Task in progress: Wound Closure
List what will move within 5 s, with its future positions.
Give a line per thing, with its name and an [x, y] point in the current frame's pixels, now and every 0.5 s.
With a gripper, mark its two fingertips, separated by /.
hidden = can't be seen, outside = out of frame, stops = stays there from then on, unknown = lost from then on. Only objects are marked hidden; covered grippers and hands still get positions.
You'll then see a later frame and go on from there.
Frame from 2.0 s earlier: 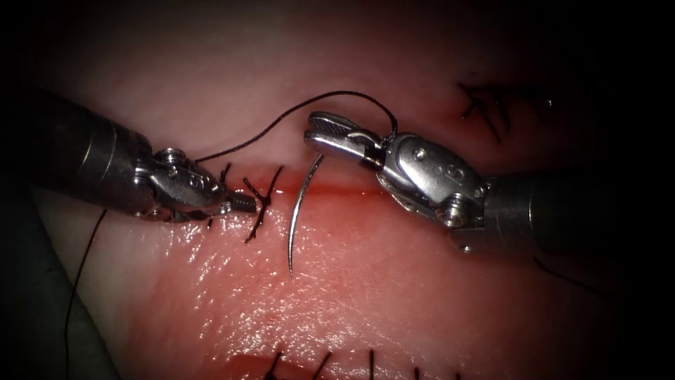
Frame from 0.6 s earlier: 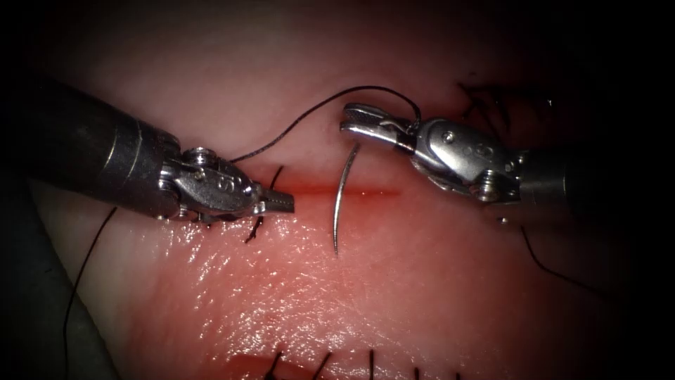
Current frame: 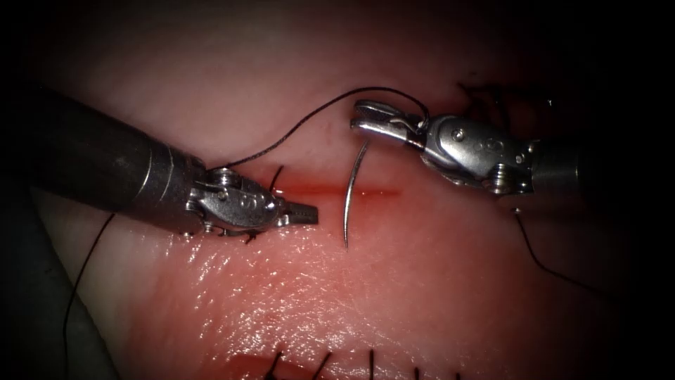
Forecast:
curved suture needle: [352, 177] [356, 161] [336, 133] [326, 121] [324, 121] [322, 120] [325, 118] [333, 116] [333, 119] [333, 120] [330, 128]
black suture thread: [241, 160] [238, 155] [221, 146] [217, 139] [216, 139] [216, 139] [216, 138] [218, 139] [218, 141] stops
left gripper: [317, 211]/[317, 221] [317, 225]/[316, 234] [316, 227]/[315, 236] [314, 228]/[313, 237] stops
right gripper: [356, 107]/[352, 123] [359, 95]/[354, 113] [337, 75]/[331, 94] [327, 65]/[321, 83] [325, 66]/[319, 85] [323, 67]/[317, 86] [326, 68]/[320, 85] [333, 71]/[327, 88] [333, 75]/[327, 92] [332, 79]/[325, 96] [328, 93]/[322, 110]

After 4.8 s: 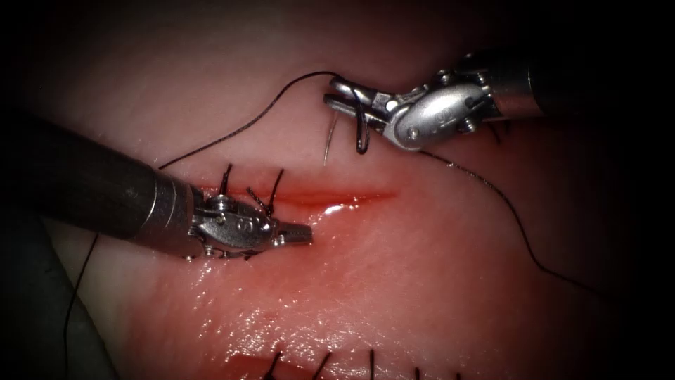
curved suture needle: [333, 120] [326, 139] [321, 158] [320, 171] [319, 174] [319, 172] [320, 167] [327, 154] [327, 145] [325, 137] [326, 128]
black suture thread: [218, 142] [216, 151] [216, 160] [219, 167] [219, 168] [219, 167] [219, 165] [219, 160] [217, 154] [215, 149] [213, 145]
right gripper: [331, 82]/[325, 99] [323, 110]/[317, 126] [321, 135]/[315, 151] [323, 151]/[317, 166] [320, 157]/[313, 173] [317, 158]/[311, 174] [317, 155]/[313, 171] [324, 137]/[320, 154] [321, 126]/[318, 143] [316, 118]/[314, 134] [314, 108]/[314, 124]

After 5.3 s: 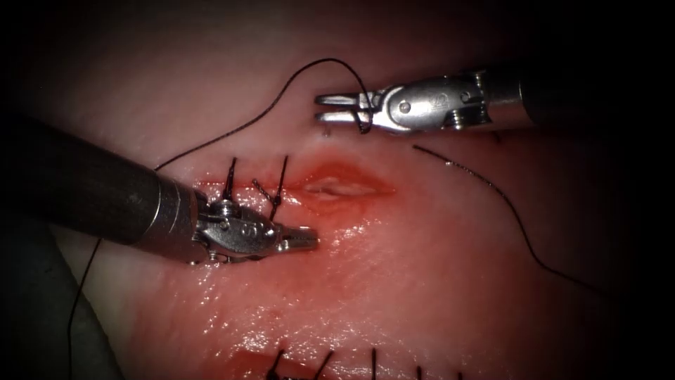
curved suture needle: [327, 122] [323, 116] [320, 128] [317, 140] [316, 151] [318, 158] [319, 163] [319, 159] [314, 147] [314, 134] [315, 131]
black suture thread: [212, 142] [207, 137] [206, 141] [205, 145] [205, 149] [207, 151] [208, 153] [204, 151] [195, 147] [189, 142] [187, 142]
left gripper: [317, 233]/[316, 243] [313, 234]/[312, 244] [312, 235]/[311, 245] [312, 236]/[311, 245] [311, 236]/[310, 246] [311, 236]/[310, 245] [316, 235]/[315, 245] [325, 239]/[324, 248] [329, 244]/[328, 253] stops
right gripper: [315, 100]/[315, 117] [311, 89]/[311, 106] [306, 99]/[306, 116] [301, 110]/[301, 127] [299, 120]/[298, 136] [300, 129]/[298, 145] [300, 134]/[298, 150] [299, 128]/[297, 144] [291, 114]/[291, 130] [289, 99]/[289, 113] [290, 93]/[290, 108]

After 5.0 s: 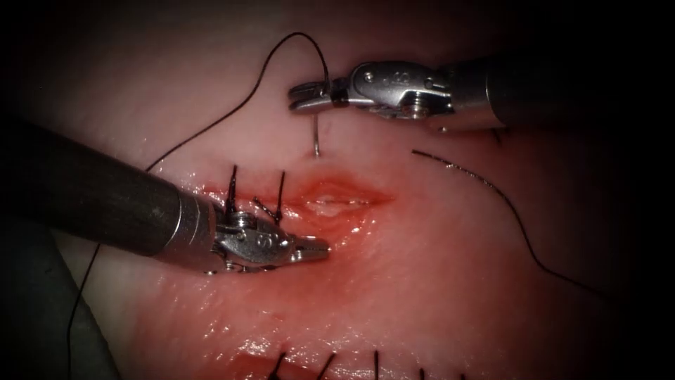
curved suture needle: [315, 131] [316, 135] [318, 147] [321, 172] [328, 203] [331, 212] [330, 209] [326, 194] [326, 187] [329, 198] [327, 213]
black suture thread: [187, 142] [179, 148] [174, 154] [173, 160] [176, 163] stops
right gripper: [290, 93]/[290, 108] [289, 99]/[289, 111] [290, 116]/[289, 126] [292, 149]/[291, 158] [302, 177]/[301, 187] [305, 184]/[304, 193] [308, 168]/[305, 181] [313, 133]/[307, 154] [315, 123]/[310, 142] [315, 153]/[313, 161] [315, 174]/[314, 182]

